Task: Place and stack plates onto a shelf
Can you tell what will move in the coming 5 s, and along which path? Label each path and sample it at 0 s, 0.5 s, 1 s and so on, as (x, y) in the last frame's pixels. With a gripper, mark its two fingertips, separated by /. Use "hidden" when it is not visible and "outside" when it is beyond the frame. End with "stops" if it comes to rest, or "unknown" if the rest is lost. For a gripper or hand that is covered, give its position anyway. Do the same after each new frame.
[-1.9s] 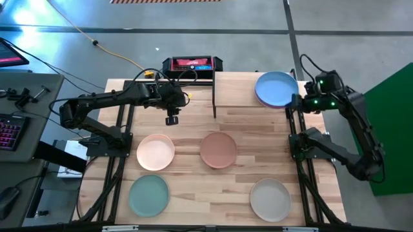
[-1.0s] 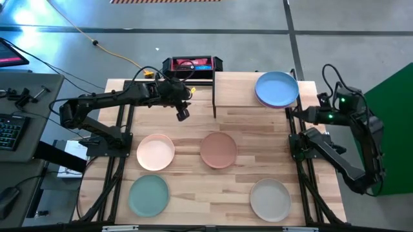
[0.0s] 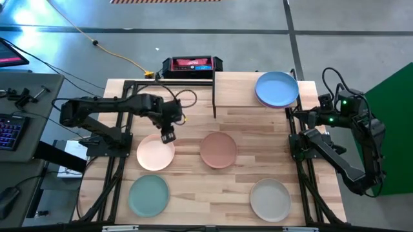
light pink plate: (156, 152) (156, 152) (156, 152) (156, 152) (157, 152) (158, 152) (167, 148) (190, 133) (208, 109) (224, 84) (234, 74)
robot's left gripper: (171, 128)/(172, 132) (165, 133)/(164, 138) (159, 133)/(158, 137) (159, 131)/(158, 136) (159, 134)/(158, 139) (161, 136)/(161, 136) (166, 132)/(166, 132) (184, 116)/(184, 116) (206, 66)/(206, 66) (208, 50)/(208, 50) (221, 67)/(221, 67)

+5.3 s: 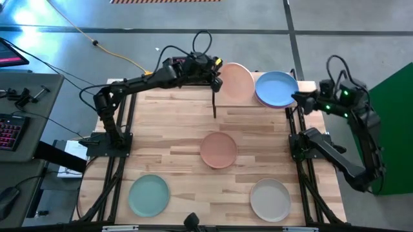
light pink plate: (235, 82) (234, 84) (233, 88) (231, 91) (229, 93) (229, 92) (229, 91) (230, 91) (232, 92) (236, 86) (231, 87)
robot's left gripper: (220, 73)/(220, 73) (219, 73)/(219, 73) (218, 75)/(218, 75) (218, 77)/(218, 77) (217, 79)/(217, 79) (217, 78)/(217, 78) (217, 77)/(217, 77) (219, 76)/(219, 76) (219, 75)/(220, 78) (217, 67)/(219, 71) (214, 65)/(217, 70)
robot's right gripper: (291, 95)/(294, 93) (278, 77)/(281, 75) (260, 74)/(262, 71) (246, 92)/(246, 87) (251, 87)/(255, 82) (241, 85)/(245, 81) (240, 87)/(244, 83) (243, 83)/(244, 83) (245, 86)/(246, 86) (252, 80)/(252, 80) (246, 80)/(246, 80)

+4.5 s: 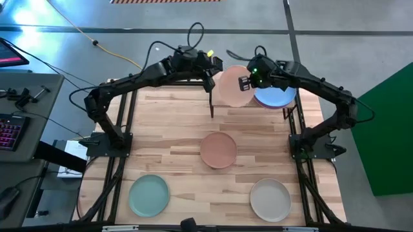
light pink plate: (236, 86) (231, 87) (231, 88) (231, 92) stops
robot's left gripper: (217, 67)/(219, 71) (214, 65)/(217, 70) (214, 66)/(216, 71) (214, 67)/(216, 71) (204, 83)/(205, 88) (201, 111)/(202, 115) (201, 124)/(203, 127) (198, 138)/(200, 142) (177, 138)/(178, 142) (169, 135)/(170, 139) (166, 128)/(168, 133)
robot's right gripper: (252, 80)/(252, 80) (246, 80)/(246, 80) (246, 83)/(247, 83) (246, 82)/(250, 82) (243, 85)/(246, 85) (241, 102)/(244, 100) (240, 111)/(242, 109) (240, 136)/(243, 134) (239, 147)/(241, 146) (238, 149)/(241, 148) (236, 143)/(239, 142)

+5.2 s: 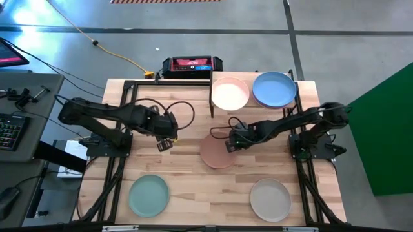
dusty rose plate: (218, 150) (218, 150) (217, 156) (215, 150) (222, 128) (231, 101) (235, 87) (232, 90) (230, 91) stops
robot's left gripper: (165, 127)/(167, 132) (165, 127)/(167, 131) (166, 127)/(167, 131) (166, 127)/(167, 131) (166, 125)/(167, 129) (170, 118)/(172, 123) (170, 114)/(172, 118) (169, 113)/(171, 117) (169, 113)/(171, 117) (169, 113)/(171, 117) (170, 116)/(172, 121)
robot's right gripper: (235, 145)/(238, 144) (234, 148)/(237, 147) (235, 150)/(235, 150) (233, 142)/(233, 142) (238, 125)/(238, 125) (256, 89)/(256, 89) (253, 84)/(253, 84) (247, 84)/(247, 84) (248, 85)/(248, 85) (248, 83)/(251, 83) (248, 79)/(251, 79)

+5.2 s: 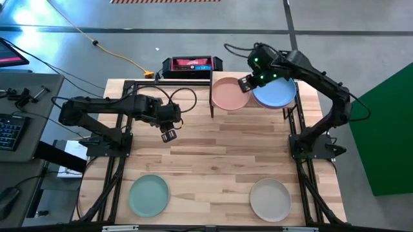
teal green plate: (148, 195) (148, 195) (148, 195) (148, 195) (148, 195) (148, 195) (148, 195) (151, 198) (155, 198) (168, 191) (180, 184)
robot's left gripper: (170, 120)/(172, 125) (165, 134)/(165, 138) (162, 145)/(162, 150) (155, 161)/(155, 166) (157, 172)/(156, 177) (163, 173)/(162, 178) (161, 175)/(160, 179) (161, 177)/(160, 181) (161, 180)/(161, 180) (166, 179)/(166, 179) (177, 167)/(177, 167)
robot's right gripper: (246, 84)/(249, 83) (240, 101)/(242, 100) (237, 114)/(239, 112) (237, 120)/(239, 118) (237, 123)/(239, 120) (237, 123)/(239, 121) (237, 123)/(239, 121) (237, 123)/(239, 121) (237, 123)/(239, 121) (237, 123)/(239, 121) (238, 117)/(240, 115)

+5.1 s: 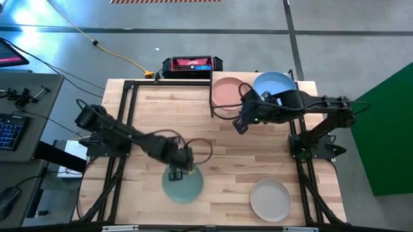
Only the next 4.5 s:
teal green plate: (183, 182) (199, 149) (216, 95) (221, 73) (221, 75) (222, 76) (222, 77) (222, 77) (222, 77) (226, 76)
robot's left gripper: (181, 162)/(181, 162) (195, 130)/(195, 130) (205, 79)/(205, 79) (209, 58)/(209, 58) (210, 61)/(210, 61) stops
robot's right gripper: (240, 113)/(242, 111) (246, 96)/(248, 95) (250, 84)/(253, 83) (253, 72)/(256, 71) (246, 62)/(251, 60) (239, 61)/(244, 58) (235, 67)/(239, 65) (237, 68)/(238, 68) (238, 68)/(238, 67) (242, 68)/(242, 68)

